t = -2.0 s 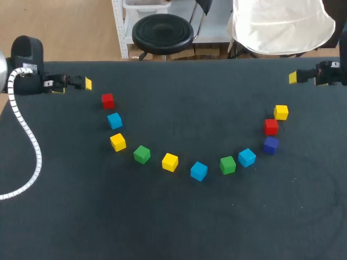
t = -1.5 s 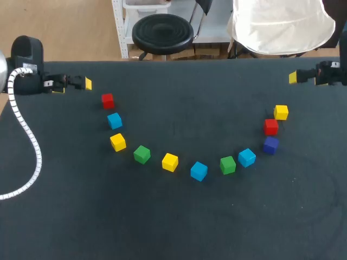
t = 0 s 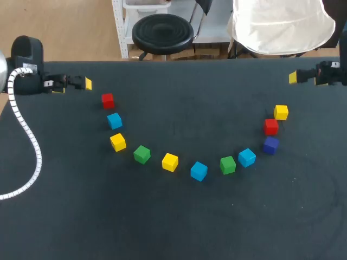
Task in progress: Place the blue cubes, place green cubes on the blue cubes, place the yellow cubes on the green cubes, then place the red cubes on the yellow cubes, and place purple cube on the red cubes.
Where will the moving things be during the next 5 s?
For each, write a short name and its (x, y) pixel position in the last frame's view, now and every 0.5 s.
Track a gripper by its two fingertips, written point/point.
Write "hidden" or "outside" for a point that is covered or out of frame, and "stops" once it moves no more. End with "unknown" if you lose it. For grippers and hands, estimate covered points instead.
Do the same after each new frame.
robot's left gripper: (64, 89)/(89, 86) (82, 89)/(104, 99) (89, 92)/(99, 114) (104, 83)/(108, 108) (140, 93)/(137, 122) (145, 88)/(142, 114) (144, 72)/(142, 98) (143, 78)/(143, 100) (140, 84)/(138, 107) stops
robot's right gripper: (292, 81)/(316, 83) (292, 81)/(316, 83) (292, 81)/(316, 83) (292, 81)/(316, 83) (292, 81)/(316, 83) (292, 81)/(316, 83) (292, 81)/(316, 83) (292, 81)/(316, 83) (292, 81)/(316, 83) (283, 78)/(307, 76) (241, 103)/(259, 89)

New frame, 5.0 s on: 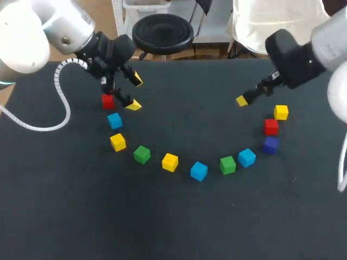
robot's right gripper: (241, 103)/(259, 89) (246, 104)/(253, 86) (224, 145)/(227, 129) (223, 170)/(228, 149) (200, 184)/(213, 157) (200, 184)/(214, 157) (187, 199)/(202, 167) (205, 196)/(218, 166) (203, 195)/(215, 165) (206, 194)/(215, 165) (201, 187)/(210, 159)

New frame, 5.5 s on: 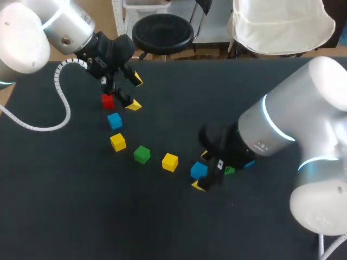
light blue cube: (199, 171) (199, 172) (199, 166) (201, 149) (201, 141) (201, 138) (197, 132) stops
robot's right gripper: (197, 185)/(205, 159) (200, 181)/(204, 166) (203, 176)/(205, 167) (205, 151)/(205, 141) (206, 147)/(206, 137) (206, 142)/(205, 132) (202, 136)/(202, 127) (199, 137)/(198, 129) (200, 144)/(200, 136) (203, 138)/(203, 130) (200, 136)/(200, 128)

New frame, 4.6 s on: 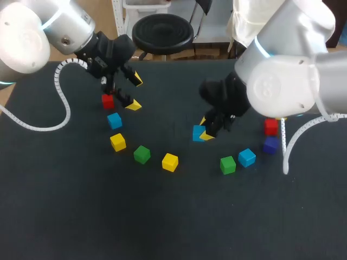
light blue cube: (199, 134) (196, 132) (194, 133) (194, 132) (194, 131) (191, 131) stops
robot's right gripper: (203, 138)/(203, 129) (200, 136)/(199, 129) (199, 136)/(198, 128) (197, 139)/(196, 131) (198, 134)/(197, 126) stops

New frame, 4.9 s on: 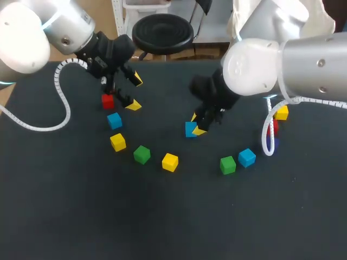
robot's right gripper: (195, 133)/(194, 125) (195, 134)/(194, 126) (197, 136)/(194, 122) (205, 136)/(201, 114) (205, 139)/(203, 116) (198, 135)/(197, 116) (194, 132)/(193, 124) stops

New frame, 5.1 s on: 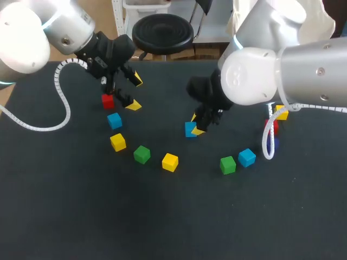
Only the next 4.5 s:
robot's right gripper: (195, 133)/(194, 125) (195, 134)/(194, 126) (195, 136)/(194, 125) (196, 134)/(195, 124) (201, 132)/(199, 119) (215, 141)/(213, 118) (231, 144)/(226, 119) (235, 147)/(228, 122) (252, 153)/(237, 128) (251, 157)/(233, 131)

